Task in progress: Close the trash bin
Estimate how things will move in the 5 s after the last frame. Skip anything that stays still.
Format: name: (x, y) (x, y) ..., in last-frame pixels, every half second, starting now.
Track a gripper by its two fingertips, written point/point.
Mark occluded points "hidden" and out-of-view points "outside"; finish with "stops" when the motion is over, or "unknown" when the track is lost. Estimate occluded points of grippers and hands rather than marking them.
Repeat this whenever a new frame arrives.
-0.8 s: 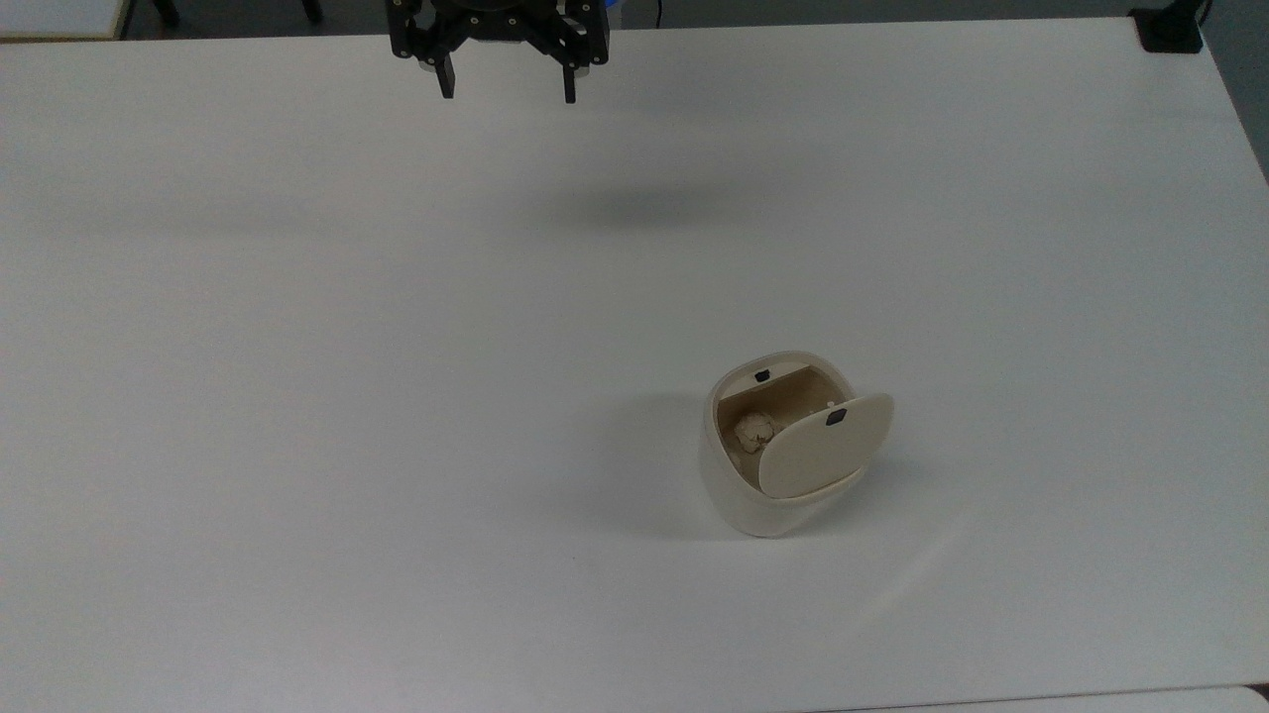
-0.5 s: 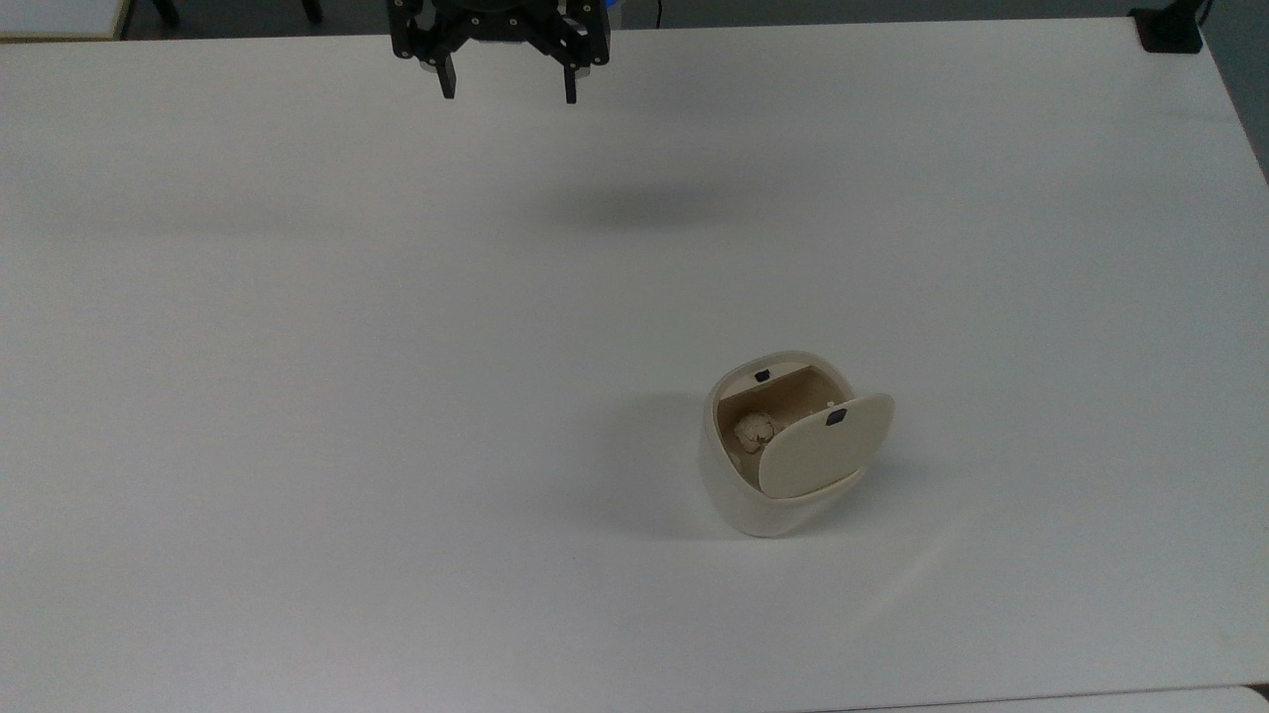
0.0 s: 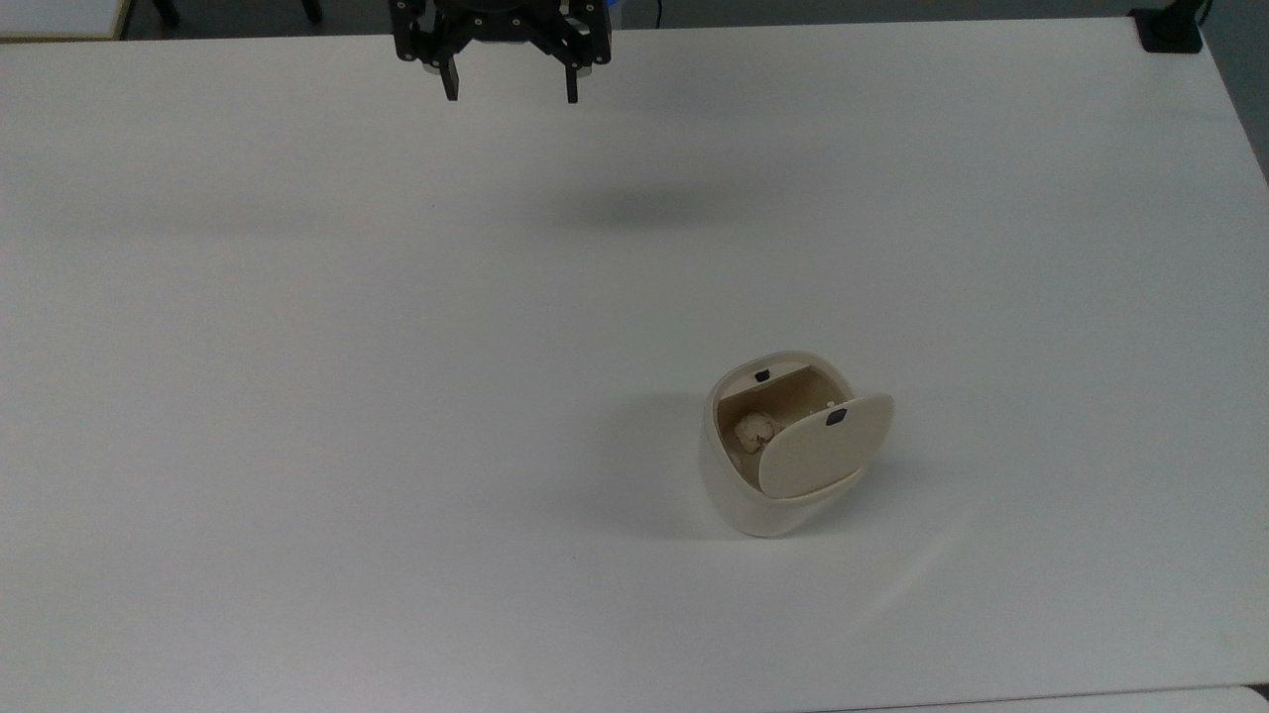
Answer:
beige trash bin lid: (825, 446) (825, 446) (825, 446) (825, 446) (825, 446) (824, 444) (817, 438) (802, 430) (789, 426) stops
gripper: (461, 94)/(569, 96) (551, 133)/(567, 129) (683, 294)/(684, 294) (765, 377)/(766, 377) (820, 410)/(821, 409) (828, 429)/(829, 429) (838, 428)/(839, 427) (799, 398)/(800, 398) (781, 395)/(782, 395) (777, 386)/(778, 386) (615, 207)/(680, 193)

